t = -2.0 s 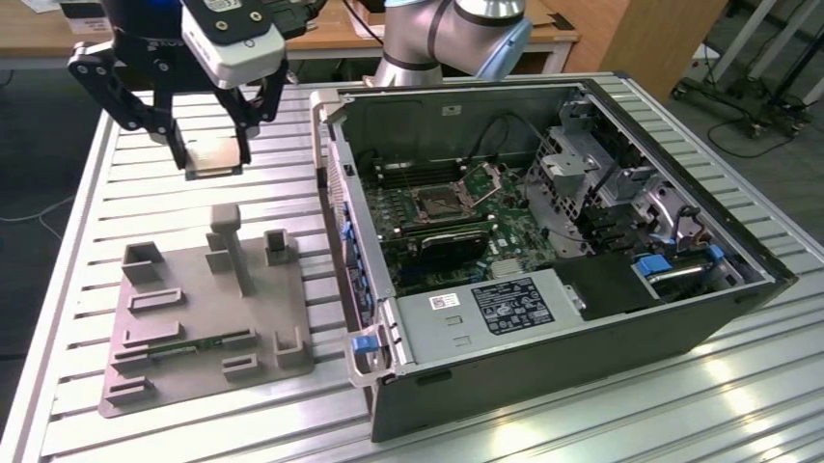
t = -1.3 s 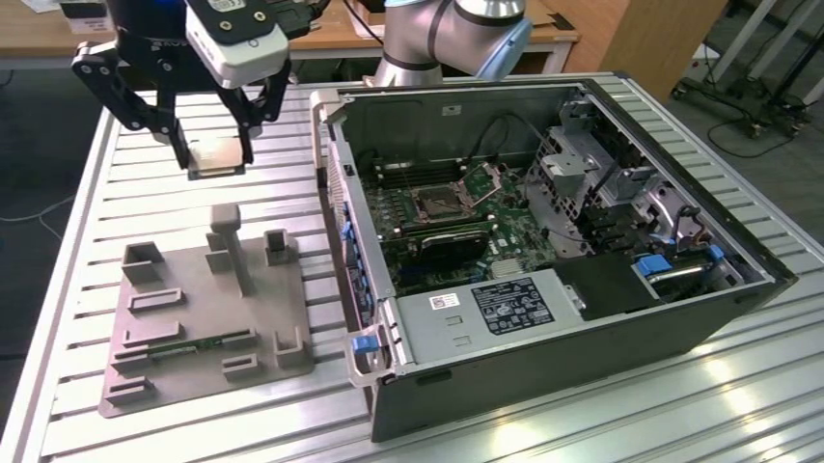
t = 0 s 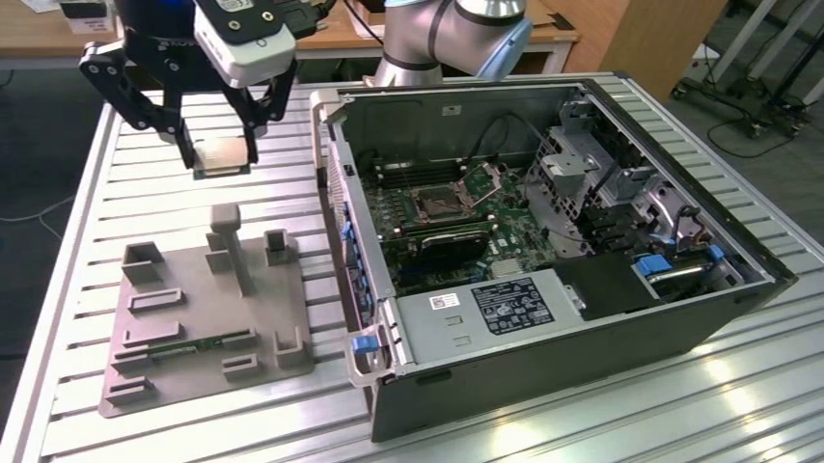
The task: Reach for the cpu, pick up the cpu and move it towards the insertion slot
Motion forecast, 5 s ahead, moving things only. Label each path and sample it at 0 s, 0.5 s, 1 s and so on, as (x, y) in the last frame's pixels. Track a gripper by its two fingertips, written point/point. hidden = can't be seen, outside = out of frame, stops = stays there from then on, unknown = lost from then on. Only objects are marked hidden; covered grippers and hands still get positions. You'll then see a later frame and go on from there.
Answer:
square silver CPU: (220, 156) (225, 156) (229, 155) (232, 154) (236, 154) (237, 154) (239, 154) (241, 154) stops
gripper: (293, 218)/(244, 224) (296, 217)/(248, 223) (300, 217)/(252, 223) (303, 217)/(255, 222) (305, 216)/(257, 222) (306, 216)/(259, 222) (307, 216)/(260, 222) (310, 216)/(262, 221) stops

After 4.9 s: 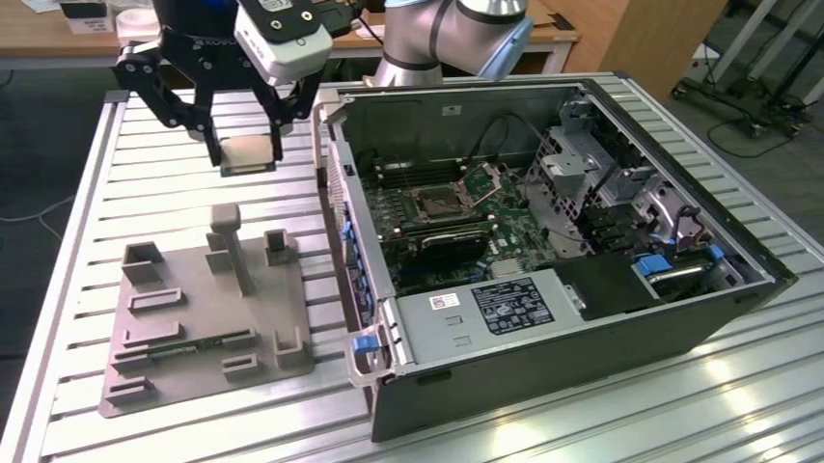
square silver CPU: (246, 154) (248, 154) (251, 153) (254, 153) (257, 153) (258, 153) (260, 153) (261, 152) stops
gripper: (315, 215)/(268, 221) (317, 215)/(270, 221) (319, 215)/(272, 220) (322, 214)/(275, 220) (324, 214)/(277, 220) (325, 214)/(279, 220) (327, 214)/(280, 219) stops

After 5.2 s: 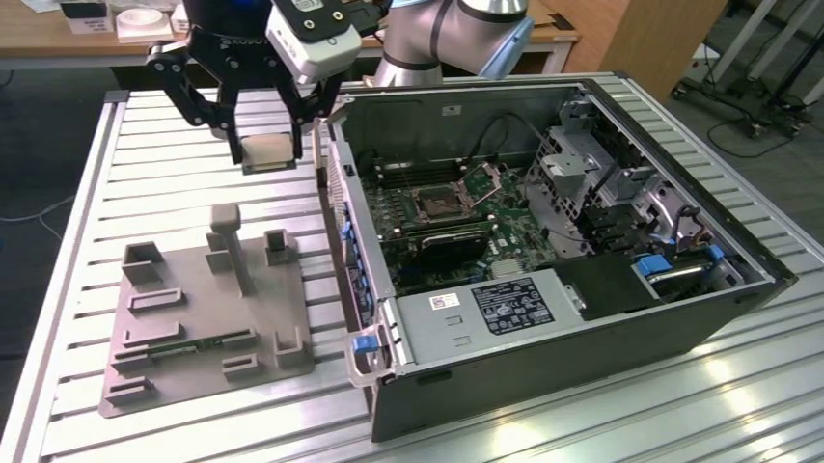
square silver CPU: (268, 152) (269, 152) (271, 152) (273, 151) (276, 150) (277, 150) (278, 150) (279, 150) stops
gripper: (333, 213)/(287, 219) (334, 213)/(288, 218) (336, 213)/(290, 218) (338, 212)/(292, 218) (339, 212)/(293, 218) (340, 212)/(295, 217) (342, 212)/(297, 217) (344, 212)/(298, 217) stops

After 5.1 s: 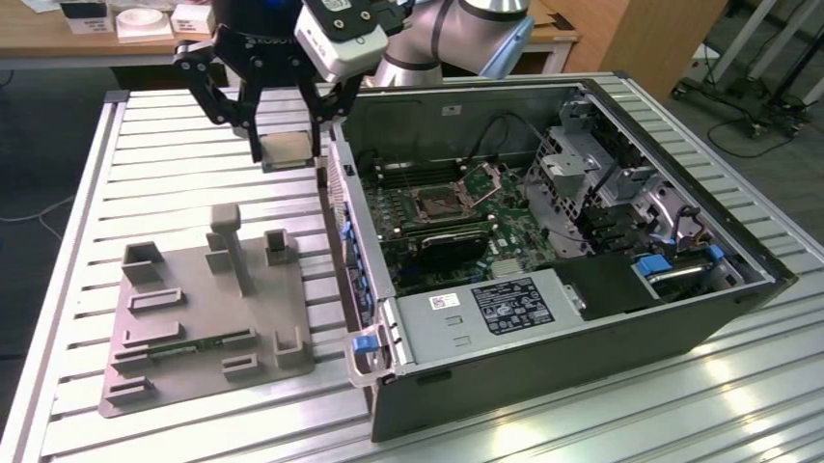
square silver CPU: (286, 150) (289, 150) (293, 149) (297, 149) (301, 149) (303, 148) (306, 148) (308, 148) (311, 148) stops
gripper: (349, 211)/(304, 216) (351, 211)/(306, 216) (355, 210)/(310, 216) (359, 210)/(314, 215) (362, 209)/(317, 215) (364, 209)/(319, 214) (366, 209)/(322, 214) (368, 208)/(324, 214) (370, 208)/(326, 214) stops

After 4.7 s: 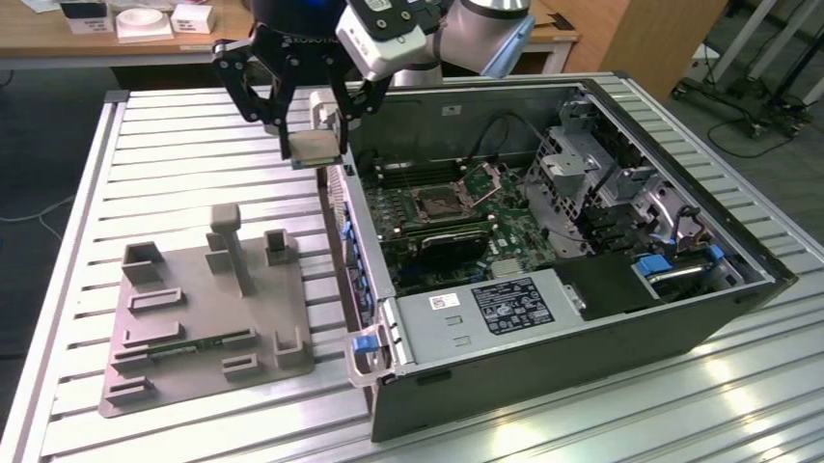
square silver CPU: (314, 148) (318, 147) (322, 147) (325, 146) (328, 146) (332, 146) (335, 145) (338, 145) stops
gripper: (373, 208)/(329, 213) (377, 207)/(334, 213) (379, 207)/(335, 213) (382, 206)/(338, 212) (382, 206)/(338, 212) (386, 206)/(343, 211) (391, 205)/(348, 211) (393, 205)/(350, 210) stops

